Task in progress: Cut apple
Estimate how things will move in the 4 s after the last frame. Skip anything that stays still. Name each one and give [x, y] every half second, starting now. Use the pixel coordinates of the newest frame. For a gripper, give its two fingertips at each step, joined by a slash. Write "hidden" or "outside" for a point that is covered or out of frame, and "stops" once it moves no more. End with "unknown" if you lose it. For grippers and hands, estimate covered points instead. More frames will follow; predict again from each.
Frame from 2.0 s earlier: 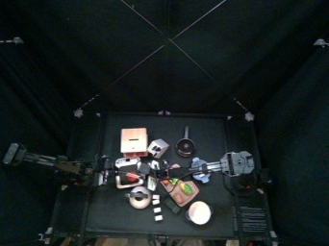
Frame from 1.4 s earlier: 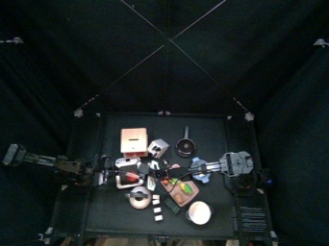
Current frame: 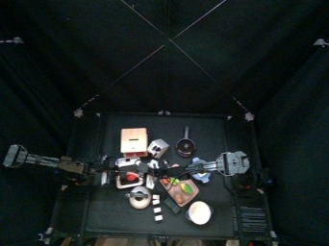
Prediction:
wooden toy knife: [131, 173] [131, 168] [131, 167] [130, 167] [130, 166] [130, 167] [130, 167] [132, 169] [136, 170]
red toy apple half: [131, 178] [131, 176] [132, 174] [130, 174] [130, 173] [126, 180] [126, 183] stops
red toy apple half: [131, 174] [131, 172] [132, 170] [130, 170] [130, 169] [130, 162] [130, 159] stops
robot's right gripper: [137, 179]/[137, 178] [138, 173]/[139, 172] [139, 171]/[139, 170] [137, 172]/[138, 171] [138, 170]/[138, 169] [138, 171]/[138, 170] [138, 171]/[139, 170] [139, 171]/[139, 170] [140, 173]/[142, 166]

